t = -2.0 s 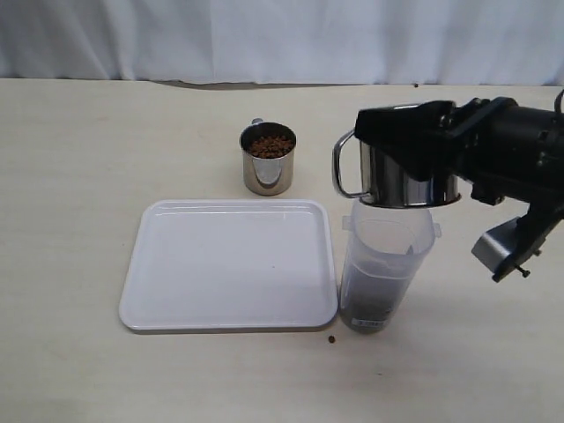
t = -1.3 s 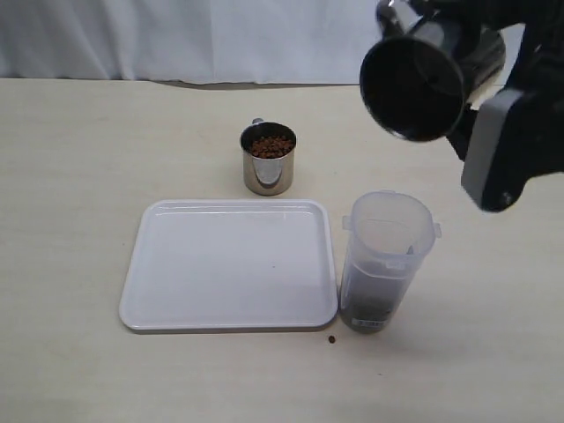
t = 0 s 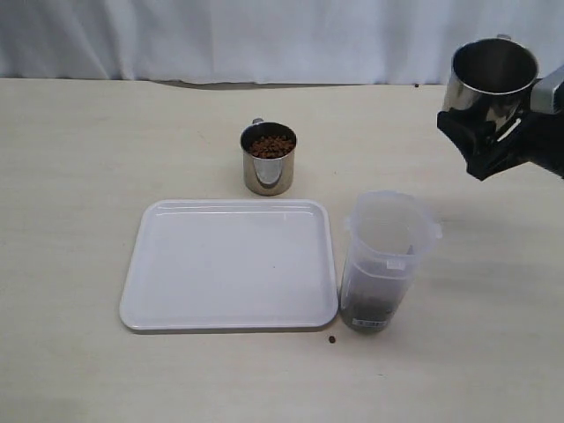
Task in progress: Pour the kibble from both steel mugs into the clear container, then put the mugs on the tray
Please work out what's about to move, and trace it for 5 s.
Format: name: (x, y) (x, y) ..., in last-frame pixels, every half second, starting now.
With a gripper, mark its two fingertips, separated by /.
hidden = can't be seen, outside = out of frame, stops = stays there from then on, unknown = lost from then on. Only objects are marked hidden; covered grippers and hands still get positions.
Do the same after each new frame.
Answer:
empty steel mug: (487, 88) (448, 160) (436, 178) (437, 191) (440, 195) (440, 199) (437, 205) (442, 205) stops
robot's right gripper: (445, 113)/(485, 87) (413, 181)/(444, 160) (404, 197)/(432, 175) (406, 213)/(435, 193) (409, 210)/(439, 191) (398, 225)/(429, 200) (409, 221)/(444, 196) (436, 224)/(479, 198) (455, 259)/(501, 228) (494, 244)/(514, 234) outside

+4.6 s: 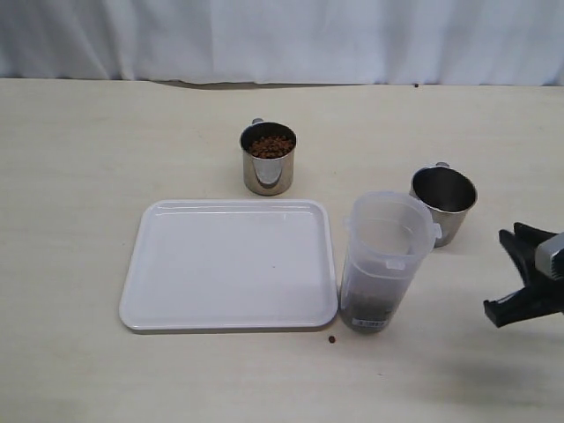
robot's left gripper: outside outside outside outside outside outside outside outside outside (119, 151)/(119, 151) (161, 158)/(162, 161)
robot's right gripper: (508, 231)/(517, 227) outside outside (531, 102)/outside outside stops

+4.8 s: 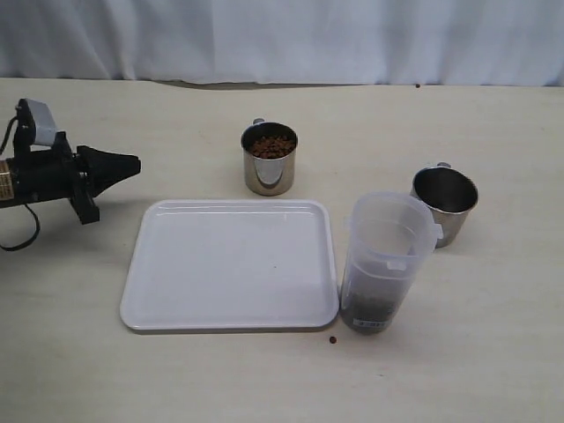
steel mug with kibble: (269, 158) (269, 158) (269, 158) (269, 157) (269, 156) (269, 153) (269, 153) (271, 153) (272, 153) (272, 153) (254, 146)
robot's left gripper: (144, 163)/(144, 163) (190, 151)/(204, 182) (215, 139)/(231, 172) (221, 145)/(240, 175) (258, 139)/(277, 170) (266, 142)/(285, 171) (268, 141)/(287, 170) (282, 135)/(301, 165) (281, 140)/(301, 168) (281, 137)/(300, 162) (263, 129)/(282, 153)

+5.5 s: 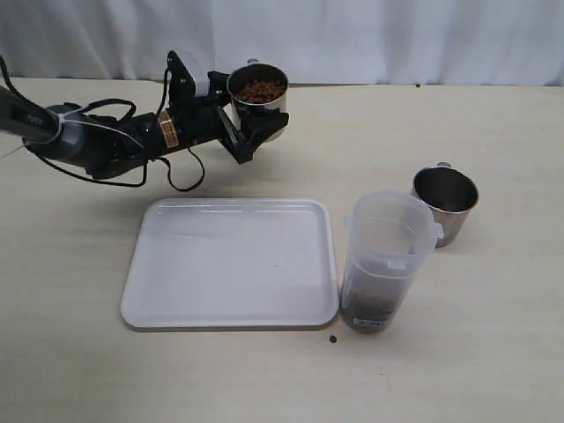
steel mug with kibble: (258, 102) (261, 48) (305, 83) (326, 115) (318, 140) (329, 150) (332, 136) (328, 132) (344, 141) (341, 141) (336, 153)
robot's left gripper: (270, 82)/(289, 110) (277, 28)/(294, 62) (320, 65)/(336, 108) (327, 106)/(343, 154) (316, 117)/(335, 168) (335, 133)/(349, 189) (337, 111)/(351, 170) (334, 105)/(346, 166) (352, 109)/(361, 172) (347, 107)/(355, 171) (344, 121)/(350, 184)

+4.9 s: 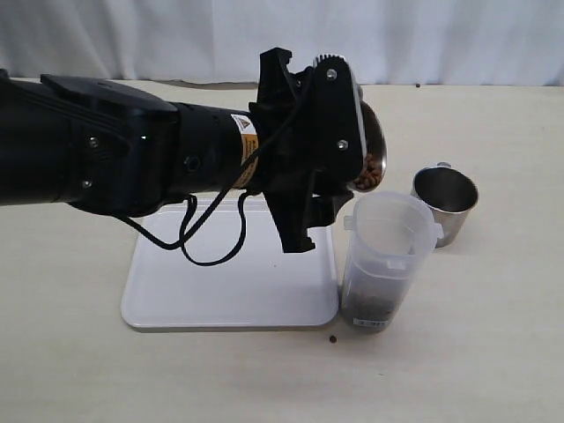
steel mug with kibble: (335, 152) (339, 160) (347, 145) (354, 155) (359, 162) (360, 162) (364, 152) (368, 148) (373, 148) (372, 144) (374, 143)
robot's left gripper: (344, 121)/(351, 184) (350, 130)/(353, 193) (355, 111)/(358, 176) (363, 118)/(364, 184) (374, 126)/(373, 192) (365, 128)/(361, 192) (369, 117)/(364, 181) (375, 109)/(366, 174) (383, 110)/(367, 174) (386, 106)/(368, 170) (389, 106)/(366, 169)

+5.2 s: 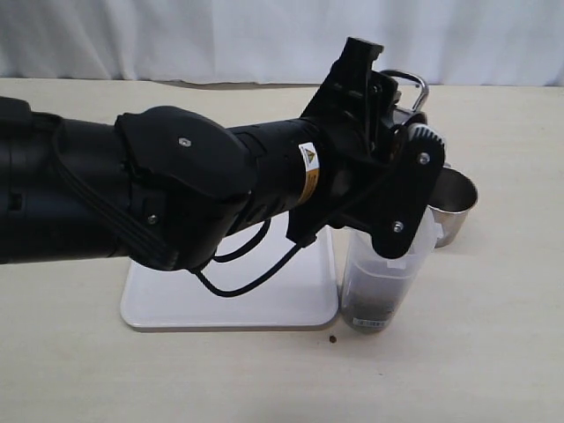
steel mug with kibble: (375, 143) (376, 141) (378, 139) (380, 139) (381, 140) (383, 141) (388, 145) (391, 147) (394, 147) (396, 144) (398, 140)
robot's left gripper: (391, 107)/(367, 168) (394, 106)/(367, 166) (396, 107)/(365, 165) (401, 107)/(365, 163) (403, 108)/(365, 163) (406, 112)/(365, 163) (413, 117)/(369, 167) (423, 126)/(375, 172) (424, 128)/(374, 170) (426, 130)/(373, 168) (434, 121)/(377, 157)

